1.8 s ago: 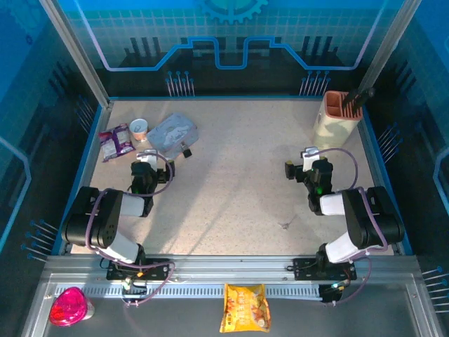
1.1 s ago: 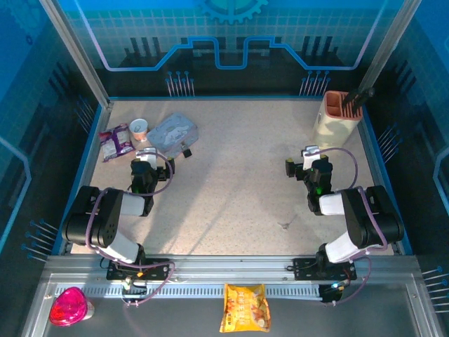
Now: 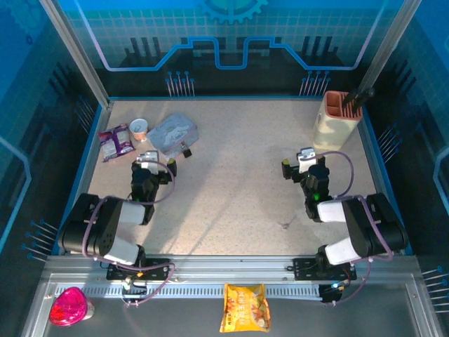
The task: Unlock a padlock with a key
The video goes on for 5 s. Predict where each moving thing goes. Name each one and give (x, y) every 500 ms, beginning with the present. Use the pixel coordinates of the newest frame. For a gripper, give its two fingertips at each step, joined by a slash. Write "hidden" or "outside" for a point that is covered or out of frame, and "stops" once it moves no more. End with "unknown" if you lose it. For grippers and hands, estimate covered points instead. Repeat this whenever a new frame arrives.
small silver key: (284, 225) (284, 225) (284, 225) (284, 225) hidden hidden hidden hidden (271, 217) (256, 200) (244, 189)
robot's left gripper: (142, 159)/(167, 159) (133, 155)/(159, 150) (128, 178)/(150, 166) (179, 182)/(201, 185) (194, 182)/(216, 191) (195, 182)/(217, 191) (196, 184)/(218, 193) (196, 184)/(218, 193) (195, 183)/(218, 192) (196, 182)/(214, 176) (224, 188)/(235, 181)
robot's right gripper: (289, 160)/(314, 157) (285, 152)/(312, 148) (302, 165)/(326, 173) (286, 195)/(310, 201) (287, 219)/(303, 225) (286, 223)/(295, 227) (284, 224)/(291, 227) (286, 225)/(288, 225) (278, 219)/(278, 219) (262, 197)/(262, 197) (248, 188)/(248, 188)

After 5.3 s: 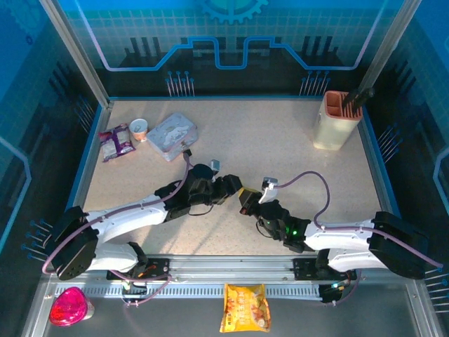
small silver key: (239, 189) (238, 188) (236, 188) (224, 173) (225, 174) (226, 175) (224, 179) (224, 179) (225, 180) (228, 180) (232, 180)
robot's left gripper: (233, 188)/(241, 182) (235, 186)/(238, 184) (236, 185)/(236, 185) (220, 170)/(221, 170) (223, 164)/(223, 164) (222, 171)/(222, 171) (221, 175)/(221, 175) (221, 176)/(221, 176) (222, 177)/(222, 177) (221, 177)/(222, 177) (214, 169)/(222, 168)
robot's right gripper: (244, 188)/(244, 188) (244, 187)/(244, 187) (245, 186)/(245, 186) (248, 173)/(257, 175) (234, 197)/(246, 185) (226, 187)/(234, 179) (226, 182)/(232, 176) (227, 181)/(231, 176) (227, 180)/(230, 177) (228, 179)/(228, 179) (236, 179)/(236, 179)

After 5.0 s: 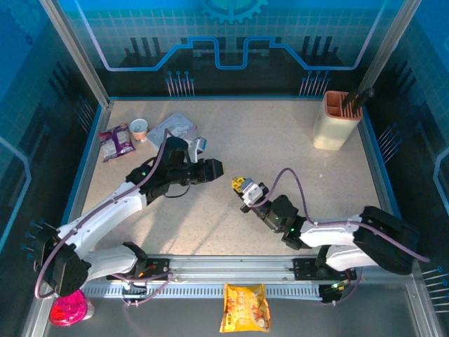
small silver key: (232, 180) (232, 184) (231, 188) (231, 188) (232, 186) (227, 174) (230, 173) (234, 171) (236, 171) (236, 171) (242, 172)
robot's left gripper: (214, 169)/(223, 168) (225, 171)/(230, 176) (227, 174)/(233, 180) (231, 178)/(233, 180) (231, 175)/(231, 175) (222, 165)/(222, 165) (227, 163)/(227, 163) (233, 163)/(233, 163) stops
robot's right gripper: (236, 179)/(236, 179) (236, 187)/(236, 187) (233, 190)/(234, 189) (232, 190)/(232, 189) (232, 189)/(235, 185) (235, 181)/(240, 176) (240, 170)/(244, 168) (235, 175)/(237, 174) (240, 171)/(241, 171) stops

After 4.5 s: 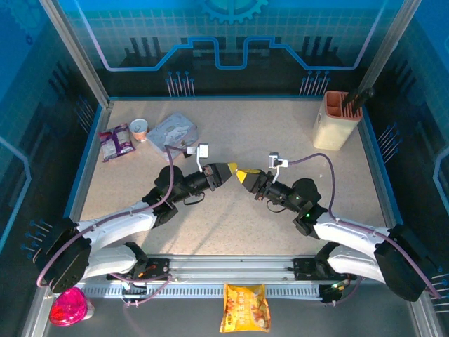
small silver key: (236, 171) (242, 172) (249, 174) (254, 177) (256, 182) (258, 187) (260, 190) (263, 191) stops
light blue tin box: (173, 136) (173, 136) (173, 136) (173, 136) (173, 136) (173, 136) (172, 136) (172, 135) (181, 139) (196, 147) (210, 155)
robot's left gripper: (234, 162)/(234, 162) (234, 162)/(235, 162) (206, 151)/(219, 151) (185, 160)/(201, 157) (179, 154)/(193, 151) (177, 154)/(191, 150) (180, 151)/(193, 147) (179, 151)/(189, 147) (183, 150)/(188, 148) (194, 152)/(199, 150) (215, 172)/(221, 172)
robot's right gripper: (239, 171)/(239, 171) (240, 171)/(240, 171) (253, 174)/(253, 173) (262, 181)/(262, 181) (264, 190)/(265, 190) (264, 191)/(264, 191) (265, 192)/(265, 192) (269, 192)/(269, 192) stops

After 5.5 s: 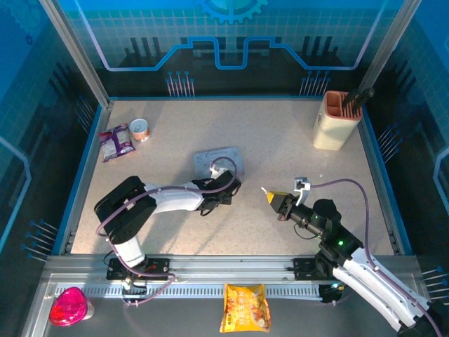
small silver key: (265, 190) (265, 189) (264, 186) (263, 185) (262, 185) (257, 191) (248, 197) (242, 196) (242, 194) (243, 192) (243, 190)
small black padlock: hidden (222, 190) (220, 187) (219, 185) (219, 184) (222, 184) (230, 184) (234, 182) stops
light blue tin box: (219, 167) (219, 167) (218, 166) (219, 165) (219, 165) (220, 165) (224, 164) (226, 163) stops
robot's left gripper: (216, 188)/(224, 189) (211, 192)/(227, 197) (211, 188)/(225, 191) (216, 185)/(224, 187) (220, 184)/(222, 185) (221, 185)/(223, 185) (228, 182)/(230, 181) (232, 178)/(234, 177) stops
robot's right gripper: (270, 193)/(270, 193) (270, 191)/(270, 191) (269, 189)/(269, 189) (268, 188)/(268, 188) (268, 187)/(268, 187) (262, 192)/(262, 192) (252, 201)/(252, 201) (244, 198)/(244, 198) (246, 193)/(246, 193) stops

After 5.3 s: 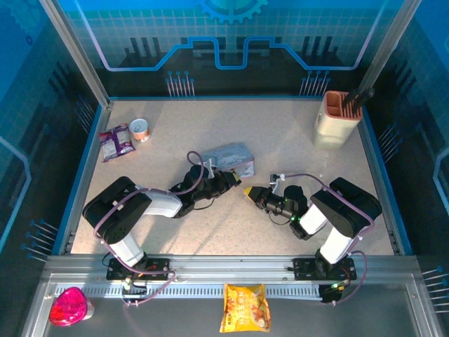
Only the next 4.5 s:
small silver key: (243, 189) (243, 187) (244, 187) (244, 186) (244, 186) (244, 185) (245, 184) (245, 182) (245, 180) (248, 177)
robot's right gripper: (246, 190)/(246, 191) (247, 189)/(247, 189) (247, 189)/(247, 189) (247, 189)/(248, 189) (248, 188)/(248, 188) (248, 187)/(248, 187) (248, 185)/(248, 185) (248, 183)/(248, 183) (248, 181)/(248, 181) (251, 177)/(251, 177)

